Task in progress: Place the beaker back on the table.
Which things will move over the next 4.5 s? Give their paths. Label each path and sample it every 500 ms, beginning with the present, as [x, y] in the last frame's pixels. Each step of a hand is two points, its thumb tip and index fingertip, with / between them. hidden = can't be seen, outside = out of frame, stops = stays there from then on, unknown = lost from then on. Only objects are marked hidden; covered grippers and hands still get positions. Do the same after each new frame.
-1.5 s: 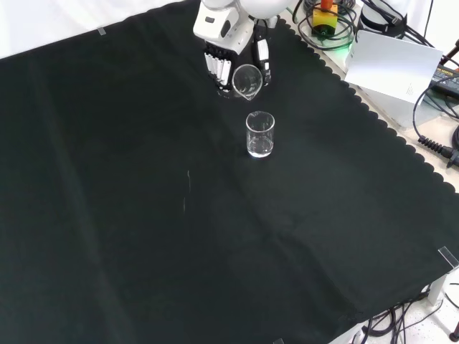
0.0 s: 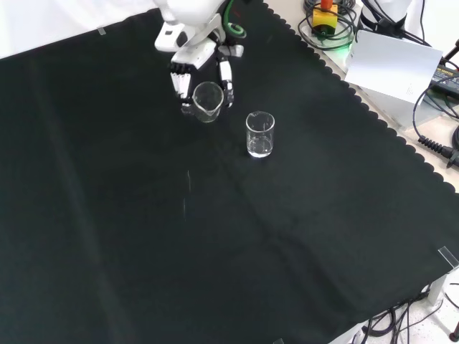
clear glass beaker: [207, 102] [194, 120] [193, 134] [193, 140] stops
five-fingered robot hand: [229, 104]/[189, 112] [216, 122]/[176, 129] [214, 136]/[174, 143] [213, 141]/[174, 148] [212, 143]/[174, 150] [212, 141]/[176, 149] [212, 139]/[173, 148] [212, 130]/[168, 140] [223, 105]/[170, 110] [236, 76]/[174, 74]

